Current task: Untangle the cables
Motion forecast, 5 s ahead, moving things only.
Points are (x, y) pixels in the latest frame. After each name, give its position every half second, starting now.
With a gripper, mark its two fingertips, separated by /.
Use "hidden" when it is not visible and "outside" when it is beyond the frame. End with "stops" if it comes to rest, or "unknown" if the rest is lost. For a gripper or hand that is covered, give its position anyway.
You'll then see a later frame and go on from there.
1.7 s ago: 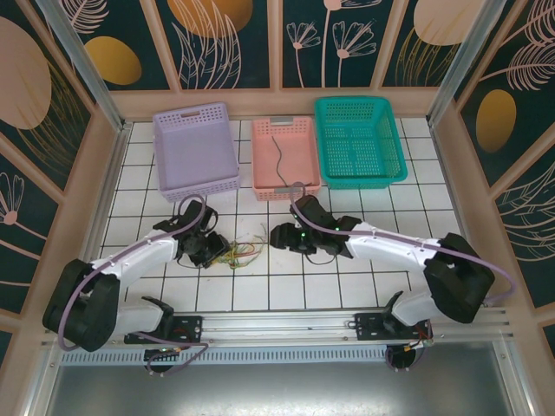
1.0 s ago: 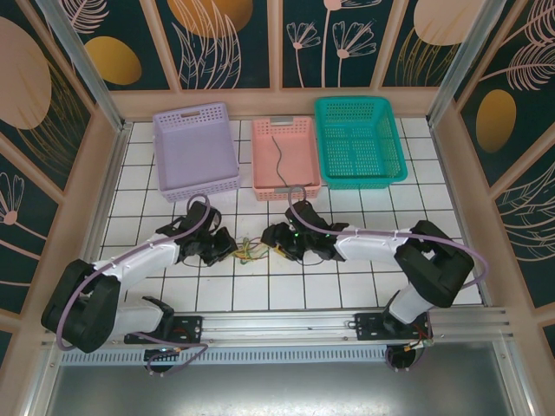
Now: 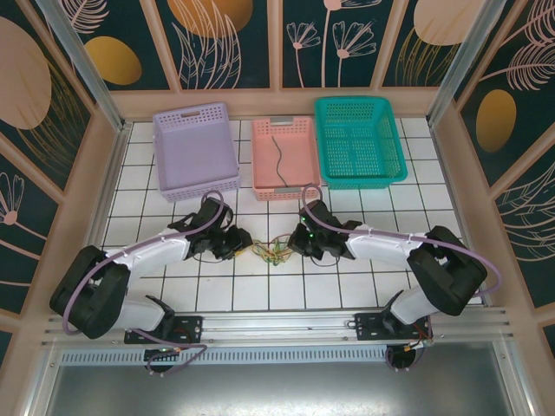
yellow-green cable: (268, 251) (269, 251) (271, 250) (273, 246) (268, 237) (246, 227) (264, 218) (277, 212) (285, 207) (292, 201) (292, 194)
yellow-green cable: (272, 252) (274, 252) (276, 251) (283, 248) (316, 238) (344, 238) (346, 236) stops
green cable: (274, 252) (276, 252) (277, 251) (285, 248) (318, 238) (346, 238) (348, 236) (350, 235) (352, 234) stops
red cable: (277, 246) (279, 245) (281, 245) (289, 244) (322, 237) (346, 236) (348, 234) stops
robot's left gripper: (245, 249)/(251, 244) (251, 244)/(253, 242) (253, 244)/(255, 242) (249, 238)/(250, 237) (234, 229)/(235, 229) (210, 213)/(211, 212) (237, 200)/(238, 200) (256, 185)/(257, 185) (263, 184)/(263, 184) (269, 186)/(269, 186) (282, 189)/(283, 189)
robot's right gripper: (291, 245)/(292, 245) (294, 243)/(294, 243) (294, 243)/(294, 243) (302, 241)/(302, 241) (336, 235)/(336, 236) (368, 238)/(369, 239) (360, 227)/(369, 235) (328, 192)/(337, 203) (300, 187)/(305, 198) (307, 159)/(307, 159) (280, 133)/(280, 133)

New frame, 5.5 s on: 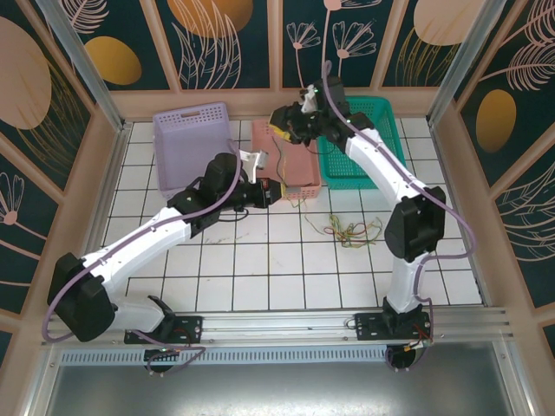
yellow-green cable: (290, 186) (272, 165) (269, 156) (266, 150) (232, 146) (197, 114) (194, 136) (193, 155) (195, 163) stops
robot's left gripper: (282, 188)/(283, 188) (257, 159)/(257, 159) (259, 152)/(259, 152) (252, 142)/(252, 142) (224, 126)/(225, 126) (179, 88)/(179, 88) (171, 108)/(171, 107) (182, 144)/(182, 144) (173, 159)/(189, 152) (169, 129)/(185, 117) (282, 204)/(293, 197)
robot's right gripper: (269, 123)/(276, 130) (321, 157)/(333, 164) (299, 177)/(313, 174) (290, 181)/(291, 181) (257, 210)/(257, 210) (262, 172)/(277, 167) (272, 176)/(287, 176) (270, 181)/(281, 181) (270, 184)/(283, 185) (318, 176)/(329, 183) (360, 218)/(370, 231)

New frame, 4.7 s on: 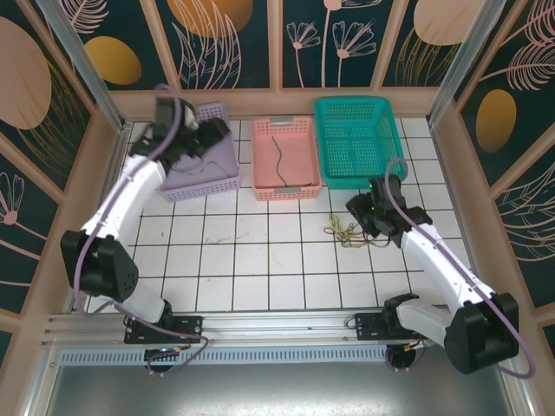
yellow-green cable: (349, 234) (349, 234) (349, 234) (348, 233) (335, 235) (310, 233) (277, 232) (273, 229) (287, 224) (301, 206) (304, 204)
green cable: (355, 233) (354, 234) (353, 235) (353, 235) (342, 237) (332, 231) (331, 220) (332, 219) (336, 224) stops
red cable: (349, 232) (349, 233) (349, 234) (350, 235) (347, 239) (352, 234) (368, 222) (371, 219) (364, 224) stops
robot's left gripper: (214, 140)/(225, 130) (305, 213)/(313, 209) (328, 220)/(336, 219) (333, 218)/(335, 218) (323, 221)/(323, 221) (287, 215)/(287, 215) (256, 221)/(256, 220) (252, 223)/(253, 222) (270, 217)/(270, 217) (288, 199)/(289, 199) (292, 195)/(292, 195)
robot's right gripper: (351, 206)/(360, 217) (359, 226)/(367, 236) (359, 229)/(366, 236) (360, 228)/(366, 234) (365, 230)/(365, 231) (370, 222)/(370, 222) (384, 205)/(384, 205) (387, 188)/(388, 188) (361, 195)/(373, 204) (312, 198)/(323, 203) (315, 205)/(323, 213)

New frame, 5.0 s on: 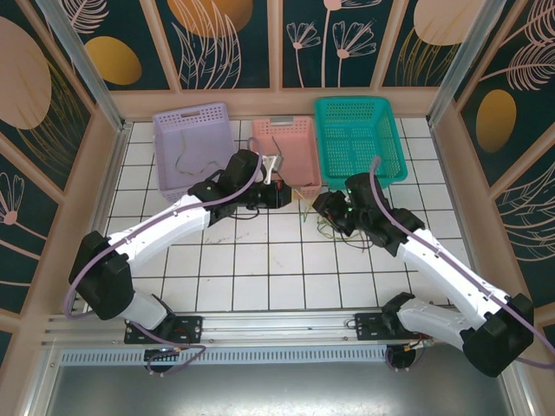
yellow-green cable: (304, 204) (303, 203) (302, 197) (296, 166) hidden hidden hidden (338, 142) (327, 126) (305, 139) (298, 139)
robot's left gripper: (292, 195)/(292, 195) (294, 194)/(294, 194) (294, 194)/(294, 194) (286, 147)/(287, 146) (275, 138)/(275, 138) (272, 124)/(273, 123) (244, 139)/(252, 121) (268, 152)/(277, 136) (289, 165)/(292, 139) (300, 168)/(298, 142) (296, 153)/(296, 152)
robot's right gripper: (315, 205)/(323, 213) (305, 206)/(312, 212) (306, 207)/(306, 208) (294, 224)/(294, 224) (272, 246)/(272, 246) (279, 236)/(279, 235) (307, 186)/(307, 186) (324, 154)/(325, 154) (323, 131)/(323, 131) (307, 135)/(307, 135) (302, 136)/(302, 137)

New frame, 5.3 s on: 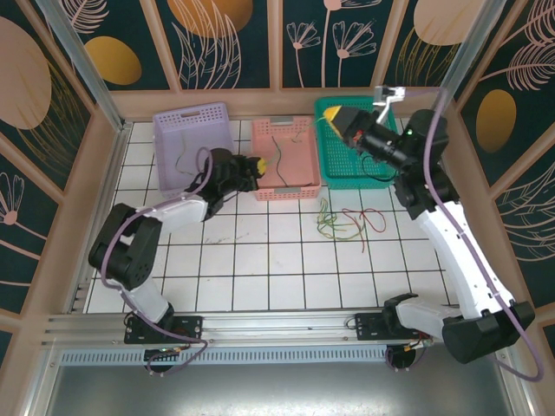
yellow-green cable: (296, 137) (281, 134) (277, 134) (280, 132) (319, 95) (328, 84) (306, 104) (286, 122) (267, 140) (246, 122) (184, 93)
robot's left gripper: (264, 163)/(264, 162) (222, 151)/(222, 150) (210, 144)/(210, 143) (211, 149)/(211, 148) (215, 153)/(219, 142) (216, 110)/(224, 93) (261, 154)/(256, 122) (266, 137)/(264, 130) (253, 133)/(252, 131) (238, 125)/(238, 123) (197, 97)/(198, 96)
robot's right gripper: (326, 113)/(326, 113) (335, 113)/(335, 113) (346, 117)/(346, 117) (352, 107)/(352, 107) (352, 72)/(352, 72) (353, 58)/(353, 58) (288, 106)/(289, 106) (271, 124)/(271, 124) (281, 129)/(281, 129) (281, 135)/(288, 137) (306, 133)/(317, 138)

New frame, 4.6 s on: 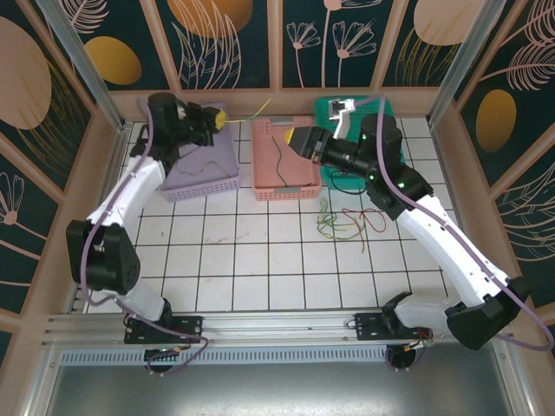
yellow-green cable: (241, 118) (169, 87) (187, 152) (186, 139) (191, 143) (197, 148) (203, 149) (207, 146) stops
robot's left gripper: (223, 115)/(223, 114) (193, 100)/(194, 99) (192, 152)/(193, 151) (203, 157)/(204, 157) (214, 165)/(214, 165) (221, 167)/(224, 166) (209, 162)/(224, 153) (171, 114)/(185, 104) (189, 135)/(199, 126) (197, 130)/(202, 122) (200, 120)/(200, 120)
robot's right gripper: (287, 135)/(296, 138) (305, 136)/(316, 141) (305, 144)/(316, 150) (303, 143)/(312, 149) (302, 145)/(312, 151) (302, 148)/(312, 153) (302, 148)/(312, 154) (301, 149)/(311, 154) (301, 155)/(311, 161) (309, 155)/(319, 161) (310, 156)/(320, 162)

